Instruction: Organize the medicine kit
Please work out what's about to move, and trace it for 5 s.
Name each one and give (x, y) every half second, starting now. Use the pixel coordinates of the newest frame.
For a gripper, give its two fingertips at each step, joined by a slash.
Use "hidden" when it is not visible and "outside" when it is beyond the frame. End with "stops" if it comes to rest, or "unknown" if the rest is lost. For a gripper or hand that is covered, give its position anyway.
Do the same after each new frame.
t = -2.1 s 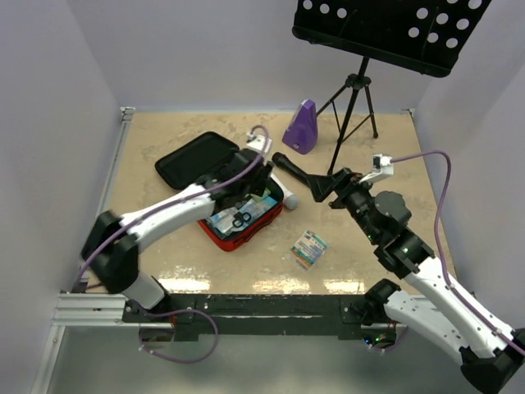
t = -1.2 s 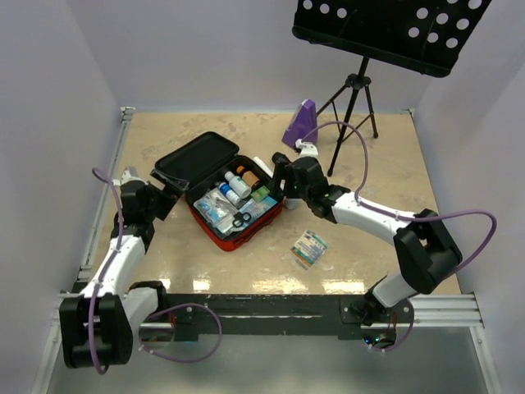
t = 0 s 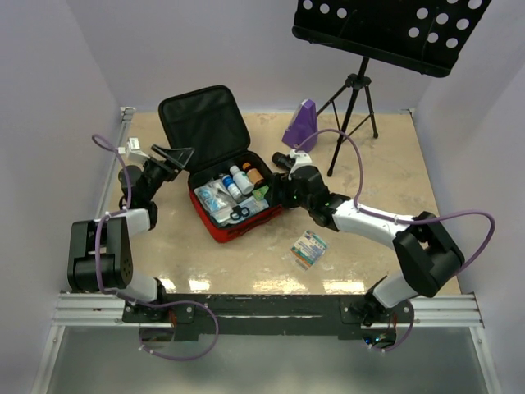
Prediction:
red and black medicine case: (221, 168) (227, 178) (229, 182) (230, 182) (234, 185) (242, 197) stops
robot's left gripper: (185, 157)/(192, 149) (189, 142)/(202, 142) (189, 140)/(205, 141) (191, 126)/(199, 128) (208, 143)/(218, 148) (205, 166)/(215, 171) (206, 168)/(215, 172) (205, 167)/(215, 172) (206, 163)/(216, 167) (206, 169)/(221, 175) (206, 167)/(224, 175)
robot's right gripper: (265, 196)/(285, 194) (265, 201)/(283, 198) (262, 208)/(280, 204) (263, 208)/(280, 204) (264, 207)/(284, 203) (236, 162)/(255, 165) (222, 162)/(238, 170) (218, 164)/(232, 171) (225, 169)/(236, 175) (234, 168)/(244, 173) (227, 158)/(242, 165)

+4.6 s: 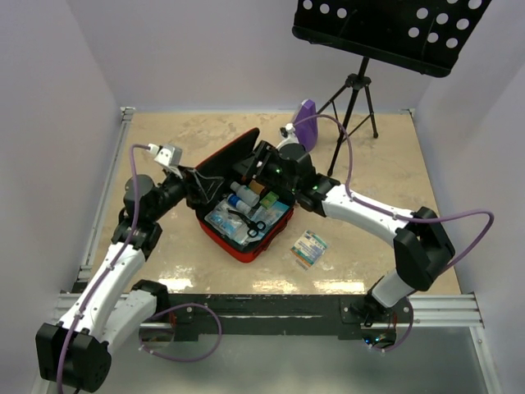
robot's left gripper: (206, 170)/(222, 178) (205, 162)/(223, 170) (214, 155)/(225, 160) (222, 159)/(225, 161) (223, 162)/(225, 164) (223, 164)/(226, 166) stops
robot's right gripper: (234, 166)/(246, 172) (226, 158)/(240, 166) (231, 162)/(240, 167) (235, 164)/(242, 167) (244, 160)/(255, 165) (300, 194)/(317, 201) (306, 233)/(323, 239) (292, 252)/(309, 254) (290, 253)/(292, 253) (275, 253)/(289, 252) (275, 256)/(286, 255)

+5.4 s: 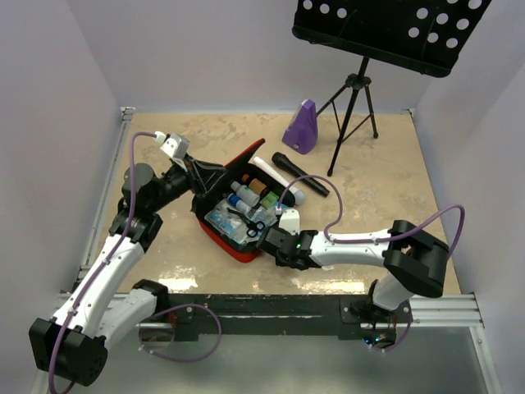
clear bag of bandages: hidden (296, 252) (297, 252) (297, 251) (292, 233) (272, 195) (259, 188) (246, 184) (239, 185) (236, 178) (234, 176)
robot's left gripper: (223, 167)/(225, 169) (222, 167)/(225, 168) (223, 168)/(225, 169) (223, 168)/(225, 170) (223, 169)/(225, 171) (224, 168)/(226, 170) (218, 161)/(221, 162) (219, 161)/(221, 162) (216, 161)/(218, 161) stops
robot's right gripper: (283, 256)/(283, 256) (285, 244)/(303, 247) (303, 238)/(319, 241) (302, 243)/(306, 244) (308, 222)/(308, 222) (290, 186)/(290, 186) (290, 156)/(290, 156) (260, 163)/(260, 163) (240, 170)/(240, 170) (268, 119)/(268, 119) (250, 177)/(250, 177)

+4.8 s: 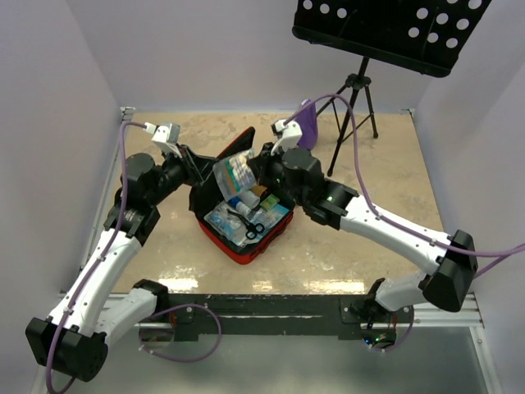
red and black medicine case: (240, 200) (240, 200) (240, 200) (240, 200) (241, 200) (241, 200) (241, 200) (238, 197) (234, 194) (229, 192) (221, 190)
clear bag of bandages: (235, 174) (232, 180) (234, 173) (238, 172) (240, 171) (240, 169) (239, 169) (237, 172) (236, 178) (237, 185) (236, 190)
robot's left gripper: (215, 159)/(217, 159) (214, 160)/(216, 161) (214, 162)/(216, 163) (209, 164)/(219, 166) (201, 161)/(218, 163) (209, 150)/(224, 155) (216, 188)/(228, 195) (216, 207)/(229, 208) (215, 198)/(228, 199) (218, 193)/(230, 196) (223, 191)/(231, 194)
robot's right gripper: (250, 160)/(250, 160) (247, 169)/(247, 169) (240, 157)/(240, 157) (244, 156)/(244, 156) (249, 156)/(249, 156) (250, 154)/(250, 154) (248, 152)/(248, 152) (247, 162)/(247, 162) (247, 161)/(247, 161) (246, 170)/(246, 170) (243, 176)/(243, 176)

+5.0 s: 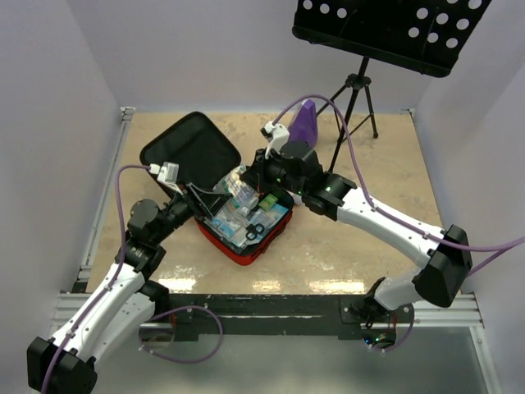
red and black medicine case: (221, 189) (227, 204) stops
clear bag of bandages: (236, 190) (235, 192) (230, 187) (225, 175) (222, 162) (229, 156) (229, 156) (233, 155) (255, 186) (261, 208) (261, 216)
robot's left gripper: (223, 191)/(231, 194) (230, 193)/(230, 193) (231, 183)/(231, 183) (228, 158)/(228, 158) (222, 156)/(222, 156) (222, 159)/(222, 159) (220, 166)/(220, 166) (216, 169)/(226, 172) (224, 171)/(237, 192) (245, 196)/(244, 221) (244, 178)/(246, 207)
robot's right gripper: (243, 176)/(243, 176) (239, 180)/(245, 178) (255, 186)/(269, 181) (249, 194)/(252, 189) (235, 183)/(232, 182) (222, 173)/(221, 173) (231, 162)/(232, 161) (229, 152)/(229, 152) (253, 179)/(253, 179) (256, 206)/(257, 206) (257, 212)/(257, 212)

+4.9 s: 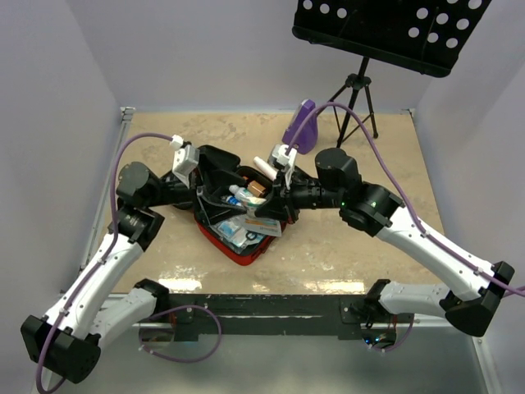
clear bag of bandages: (261, 216) (260, 214) (259, 214) (256, 213) (244, 179) (240, 168) (240, 168) (258, 174) (274, 179) (276, 181) (278, 182)
robot's left gripper: (245, 181)/(246, 209) (249, 186)/(250, 207) (252, 201)/(252, 204) (250, 200)/(250, 200) (225, 167)/(226, 168) (219, 162)/(219, 162) (220, 162)/(220, 163) (191, 173)/(203, 167) (181, 223)/(195, 202) (175, 224)/(183, 201) (177, 198)/(186, 184)
robot's right gripper: (256, 211)/(256, 211) (256, 212)/(256, 212) (254, 208)/(254, 208) (253, 198)/(261, 184) (265, 179)/(275, 169) (246, 174)/(253, 167) (244, 173)/(244, 173) (263, 169)/(263, 169) (267, 174)/(267, 174) stops

